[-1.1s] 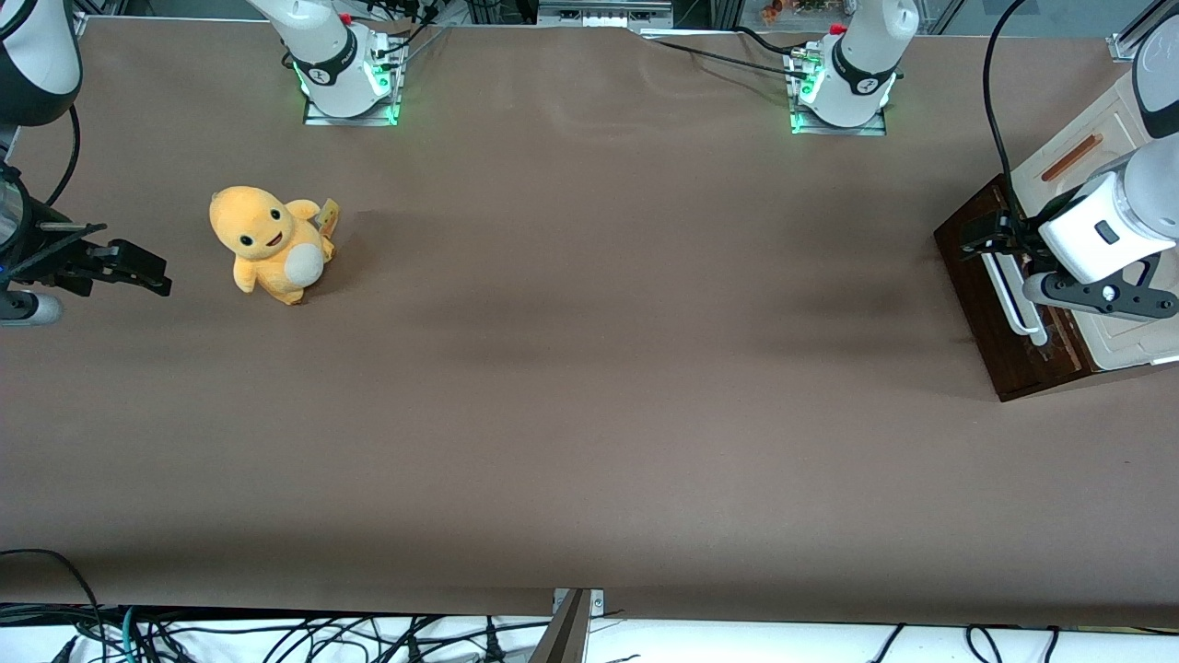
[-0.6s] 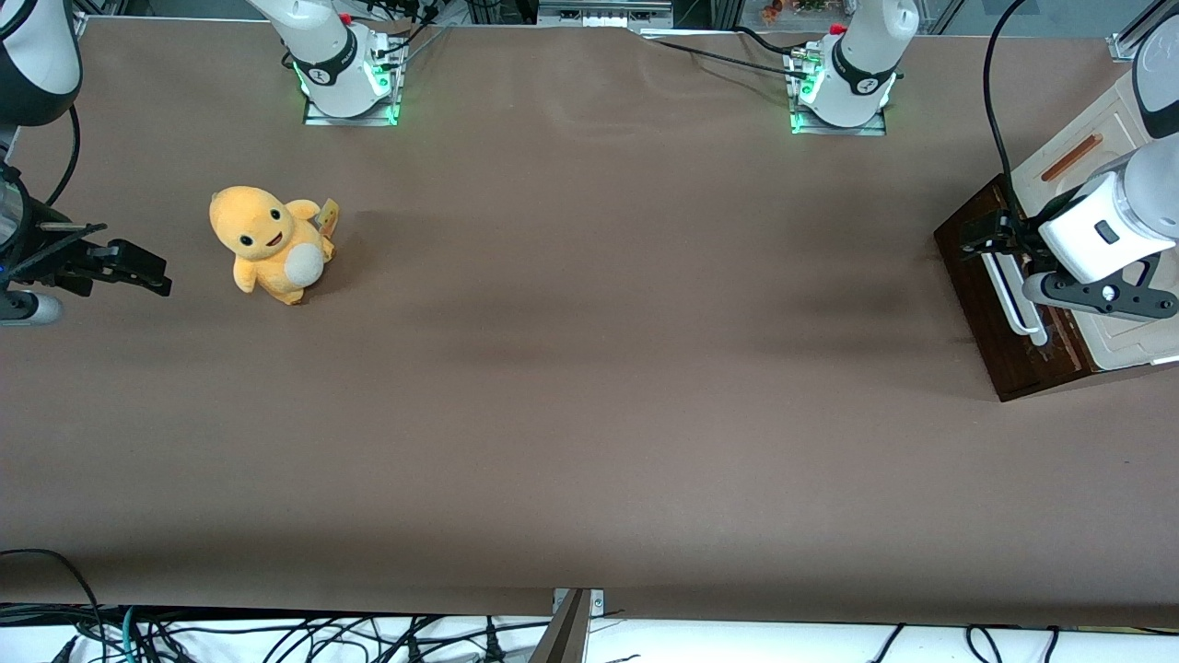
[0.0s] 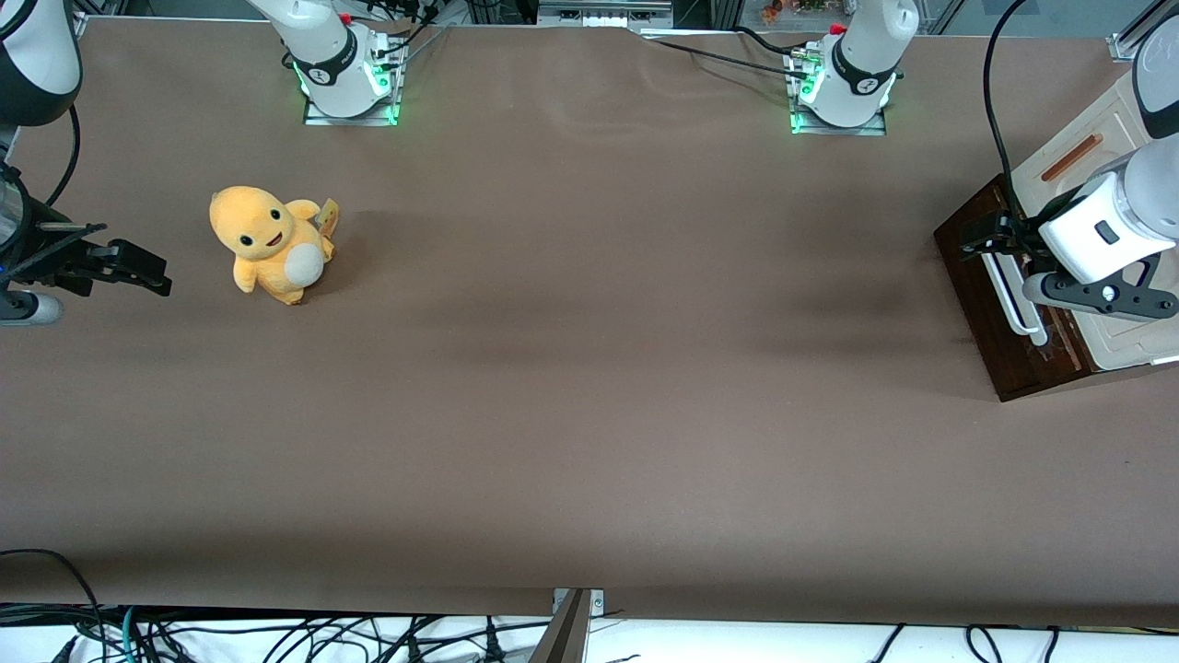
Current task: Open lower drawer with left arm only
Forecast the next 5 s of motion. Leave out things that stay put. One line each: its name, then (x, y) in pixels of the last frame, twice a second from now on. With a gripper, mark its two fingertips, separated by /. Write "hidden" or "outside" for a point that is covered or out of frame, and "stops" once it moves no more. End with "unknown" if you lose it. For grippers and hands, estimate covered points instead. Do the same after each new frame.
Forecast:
gripper: (963, 253)/(1033, 266) (963, 253)/(1033, 266) (963, 254)/(1032, 266) (945, 278)/(1013, 274) (928, 315)/(994, 301) (953, 313)/(1008, 294) (962, 303)/(1014, 286) (974, 299)/(1017, 286) (992, 291)/(1015, 285) (1003, 288)/(1013, 284) (989, 290)/(999, 287)

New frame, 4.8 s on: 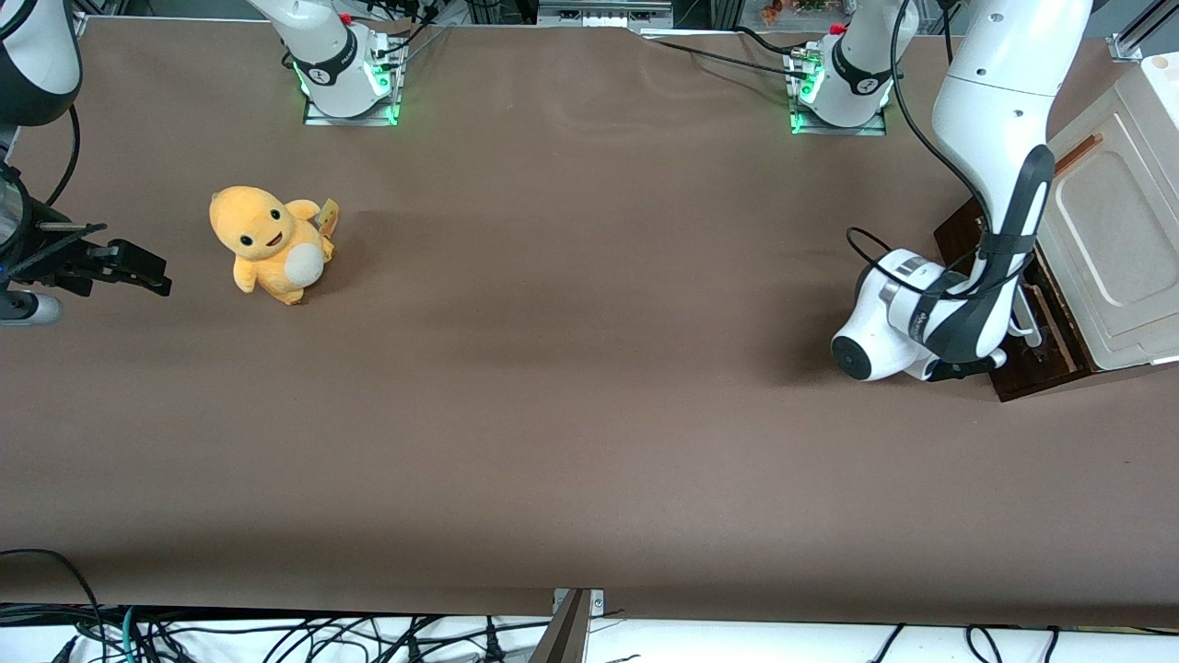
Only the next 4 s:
dark wooden lower drawer with white handle: (1065, 289) (1046, 289) (1028, 289) stops
gripper: (997, 289)/(1008, 286) (973, 293)/(983, 289) (959, 293)/(969, 290) (919, 302)/(952, 292) (863, 352)/(916, 324) (922, 331)/(984, 325) (956, 288)/(1025, 295) (959, 276)/(1028, 285) (968, 277)/(1039, 285)

